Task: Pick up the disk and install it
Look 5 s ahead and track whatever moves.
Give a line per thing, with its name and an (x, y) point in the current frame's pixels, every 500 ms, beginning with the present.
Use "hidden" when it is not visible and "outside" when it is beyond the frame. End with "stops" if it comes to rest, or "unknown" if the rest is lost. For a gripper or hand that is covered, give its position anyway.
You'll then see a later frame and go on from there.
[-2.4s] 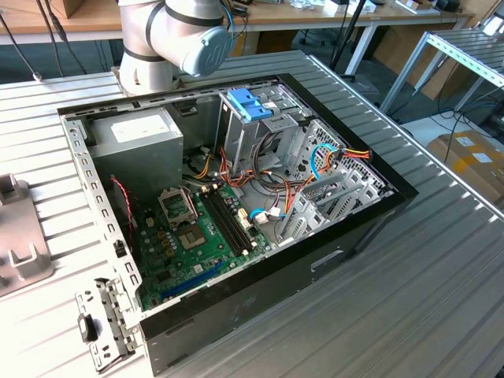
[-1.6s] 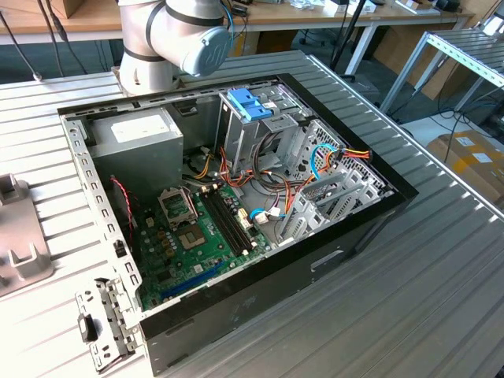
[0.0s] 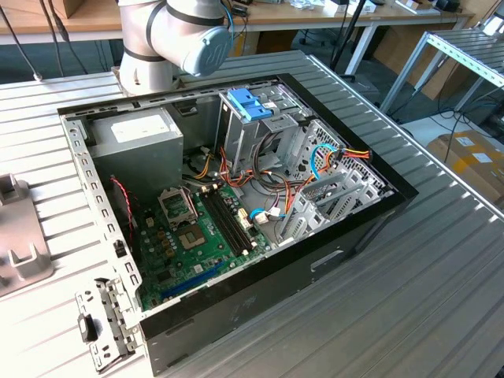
hard disk in blue caddy: hidden hidden hidden hidden (2, 80) (3, 78) (3, 77) (4, 75) (5, 73) (5, 72) (6, 70)

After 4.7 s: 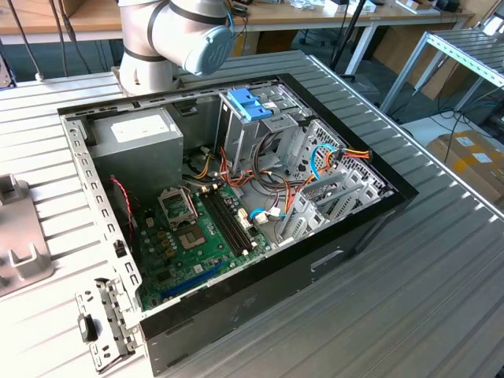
hard disk in blue caddy: (5, 71) (6, 69) (6, 66) (7, 64) (8, 61) (9, 58) (10, 56) (10, 55) (11, 54) stops

